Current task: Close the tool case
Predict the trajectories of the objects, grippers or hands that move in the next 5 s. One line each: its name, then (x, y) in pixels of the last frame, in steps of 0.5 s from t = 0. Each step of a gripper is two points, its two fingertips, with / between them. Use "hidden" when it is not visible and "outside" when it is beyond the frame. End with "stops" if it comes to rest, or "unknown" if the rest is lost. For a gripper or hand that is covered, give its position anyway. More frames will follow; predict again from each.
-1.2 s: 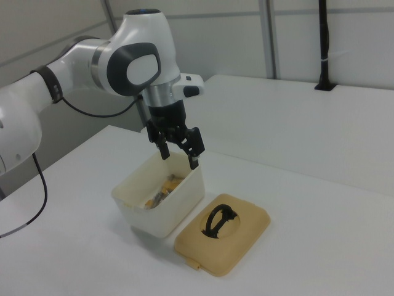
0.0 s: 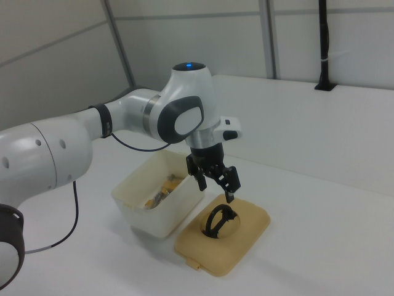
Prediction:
tan lid with black handle: (222, 234) (222, 234) (222, 234) (222, 230) (222, 222) (220, 212) (213, 201) (199, 192) (180, 184) (167, 180) (160, 178)
gripper: (230, 201)/(205, 190) (232, 210)/(208, 199) (230, 217)/(207, 208) (224, 218)/(215, 214) (221, 211)/(218, 210) (218, 191)/(215, 190) (212, 181)/(210, 180) (195, 171)/(193, 170) (177, 166)/(174, 165) (160, 161)/(157, 160) (160, 161)/(157, 160)

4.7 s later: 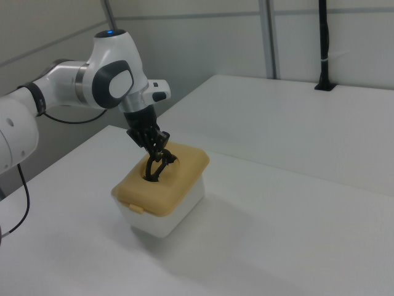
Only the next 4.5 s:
tan lid with black handle: (162, 178) (158, 179) (155, 179) stops
gripper: (159, 160)/(157, 160) (156, 160)/(153, 159) (151, 161)/(148, 160) (155, 163)/(141, 159) (156, 160)/(134, 153) (146, 153)/(123, 146) (147, 149)/(124, 141) (169, 156)/(148, 147) (200, 166)/(178, 154) (221, 177)/(199, 162)

